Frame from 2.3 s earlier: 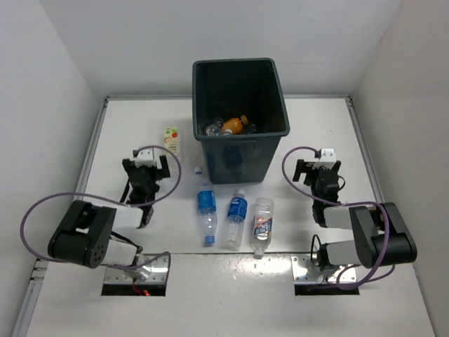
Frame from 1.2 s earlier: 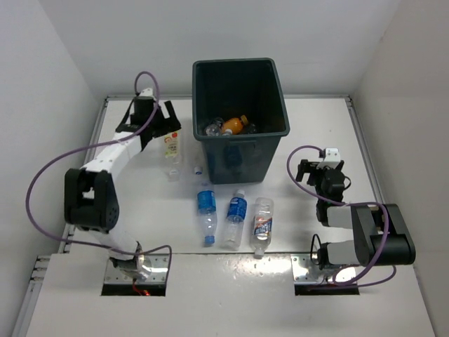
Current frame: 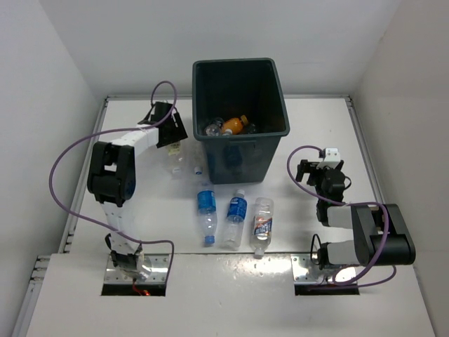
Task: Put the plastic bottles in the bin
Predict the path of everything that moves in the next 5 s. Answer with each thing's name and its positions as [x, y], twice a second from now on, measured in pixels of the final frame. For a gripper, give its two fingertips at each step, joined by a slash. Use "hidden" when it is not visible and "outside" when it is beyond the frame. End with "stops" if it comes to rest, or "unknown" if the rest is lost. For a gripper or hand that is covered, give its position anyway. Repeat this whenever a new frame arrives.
clear bottle with fruit label: [174, 150] [180, 92] [188, 24] [229, 56] [241, 100] [246, 121] [248, 128] stops
robot's left gripper: [167, 143]/[183, 137] [134, 83]/[152, 71] [157, 4]/outside [225, 49]/[247, 50] [220, 61]/[247, 62] [177, 29]/[206, 26] [121, 71]/[136, 54] [157, 121]/[172, 108] [179, 147]/[195, 136] [184, 151]/[200, 141] [190, 148]/[200, 142]

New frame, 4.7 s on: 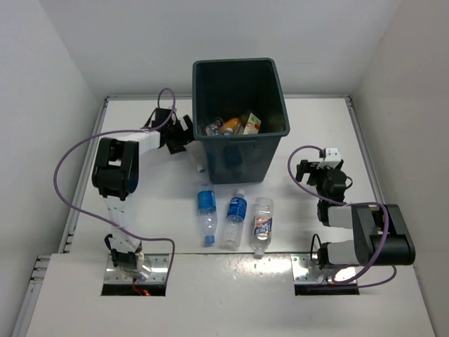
clear unlabelled bottle: [194, 154] [190, 157] [134, 95] [160, 50] [223, 79] [254, 108] [257, 114] stops
robot's left gripper: [186, 148]/[202, 139] [187, 149]/[197, 143] [124, 92]/[134, 82] [124, 24]/[138, 18] [217, 45]/[237, 50] [203, 39]/[230, 42] [127, 81]/[155, 74] [114, 112]/[139, 102] [117, 128]/[141, 118] [116, 159]/[141, 150] [109, 168]/[135, 158]
robot's right gripper: [298, 165]/[321, 165] [298, 165]/[321, 165] [299, 165]/[321, 165] [299, 165]/[322, 165] [299, 165]/[322, 165] [298, 165]/[321, 165] [297, 162]/[321, 162] [285, 177]/[308, 170] [261, 200]/[278, 191] [261, 209]/[278, 202] [255, 218]/[273, 213]

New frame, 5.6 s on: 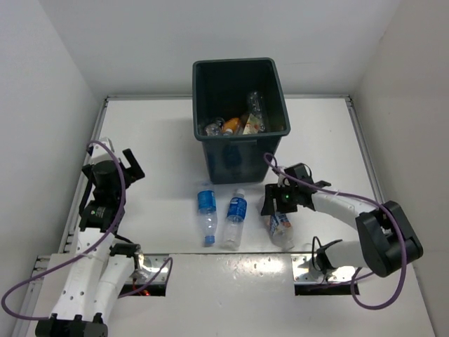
clear bottle with red, white and blue label: [278, 223] [302, 191] [333, 125] [341, 61] [249, 75] hidden hidden hidden hidden hidden hidden
blue-label bottle with white cap: [236, 220] [236, 220] [236, 220] [236, 220] [236, 220] [236, 220] [236, 220] [236, 220] [236, 220] [233, 218] [228, 214]
robot's left gripper: [108, 172]/[134, 162] [105, 174]/[130, 163] [113, 175]/[139, 166] [119, 172]/[145, 165] [116, 172]/[142, 165] [117, 173]/[143, 166] [117, 172]/[143, 165] [116, 171]/[142, 164] [116, 172]/[142, 164] stops
robot's right gripper: [263, 213]/[276, 212] [289, 184]/[302, 187] [330, 110]/[346, 114] [340, 27]/[358, 29] [224, 74]/[245, 58] [270, 54]/[296, 41] [262, 203]/[265, 171] [263, 219]/[272, 203] [253, 224]/[264, 214] [238, 231]/[253, 222] [229, 226]/[245, 217]

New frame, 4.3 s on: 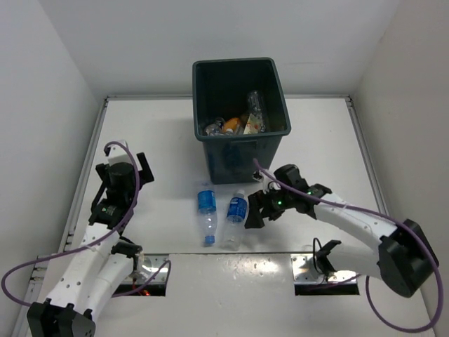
blue-label bottle with white cap: [236, 220] [230, 216] [225, 213] [230, 216] [231, 217] [231, 217] [233, 218] [233, 218] [210, 191] [215, 62] [229, 114]
blue-label bottle with blue cap: [207, 213] [202, 213] [193, 213] stops
robot's left gripper: [118, 172]/[144, 165] [119, 173]/[145, 167] [119, 173]/[145, 167] [141, 170]/[166, 169] [150, 172]/[174, 172] [134, 171]/[160, 169] [133, 171]/[159, 168] stops
robot's right gripper: [245, 226]/[259, 217] [235, 226]/[252, 218] [225, 222]/[241, 212] [223, 223]/[237, 209] [221, 215]/[238, 203] [221, 204]/[245, 203] [230, 213]/[252, 217] [229, 220]/[238, 218] [196, 183]/[200, 171] [206, 65]/[219, 56] [223, 57]/[250, 47]

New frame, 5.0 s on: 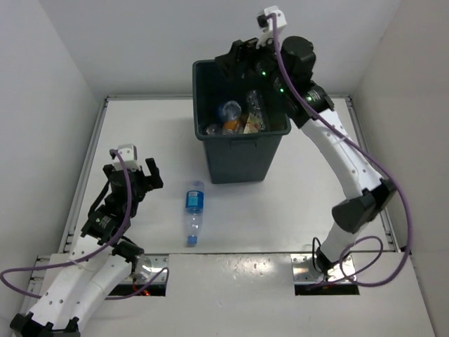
blue-label bottle with blue cap: [194, 212] [194, 212] [194, 212] [194, 212] [194, 212] [194, 212] [194, 212] [193, 212] [190, 213] [167, 187] [196, 63]
robot's left gripper: [130, 172]/[157, 168] [132, 172]/[159, 169] [154, 163]/[177, 161] [161, 143]/[183, 141] [123, 156]/[151, 150] [102, 180]/[129, 169] [99, 185]/[124, 171] [98, 185]/[124, 171] stops
robot's right gripper: [217, 57]/[243, 47] [280, 66]/[309, 57] [296, 90]/[318, 92] [259, 122]/[282, 121] [215, 185]/[232, 168] [198, 222]/[214, 204] [194, 218]/[212, 209] [185, 216]/[203, 210] [187, 215]/[197, 210] [182, 217]/[185, 203] [173, 105]/[182, 83]

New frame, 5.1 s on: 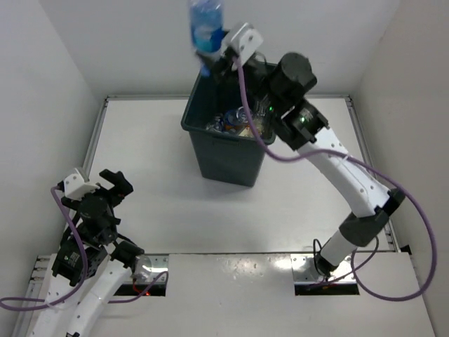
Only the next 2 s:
blue-label bottle with white cap: [235, 117] [233, 119] [229, 124] stops
blue-label bottle with blue cap: [206, 29] [244, 96] [245, 105] stops
robot's left gripper: [96, 187]/[120, 171] [96, 187]/[121, 171] [96, 187]/[121, 171] [101, 186]/[127, 171] [103, 183]/[129, 168]
robot's right gripper: [198, 49]/[213, 31] [215, 59]/[241, 37] [239, 56]/[270, 39] [288, 69]/[325, 62] [308, 100]/[343, 98]

